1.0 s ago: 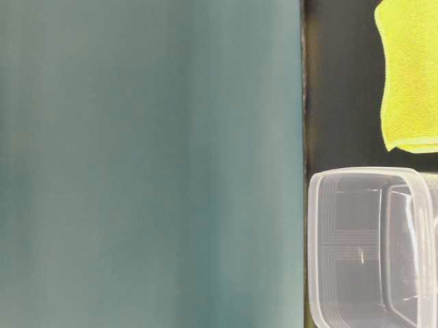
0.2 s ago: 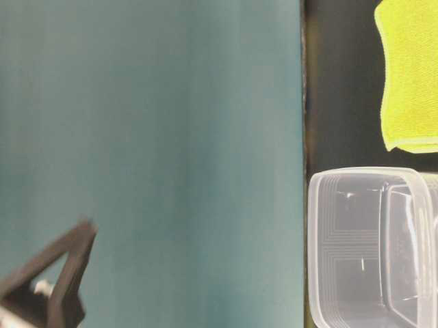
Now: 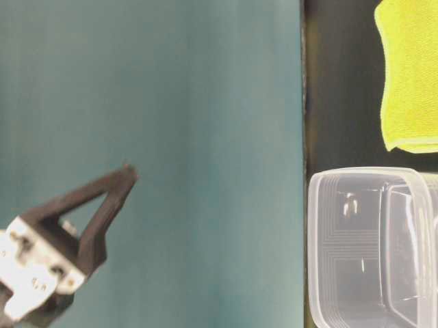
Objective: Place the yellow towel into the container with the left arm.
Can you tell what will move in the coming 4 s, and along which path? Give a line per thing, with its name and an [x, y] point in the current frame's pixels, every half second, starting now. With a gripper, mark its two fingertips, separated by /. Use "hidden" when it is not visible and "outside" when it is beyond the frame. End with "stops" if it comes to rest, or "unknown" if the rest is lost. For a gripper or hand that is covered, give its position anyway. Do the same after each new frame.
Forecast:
yellow towel: [417, 71] [417, 71] [417, 71] [418, 71] [416, 69] [341, 115] [206, 224] [252, 259] [266, 264]
black robot gripper: [136, 174]/[128, 165] [213, 104]/[201, 108] [349, 54]/[332, 75] [437, 55]/[432, 69] [431, 57]/[430, 60] [340, 110]/[337, 112] [189, 236]/[186, 239] [238, 273]/[235, 276] [251, 276]/[248, 279]

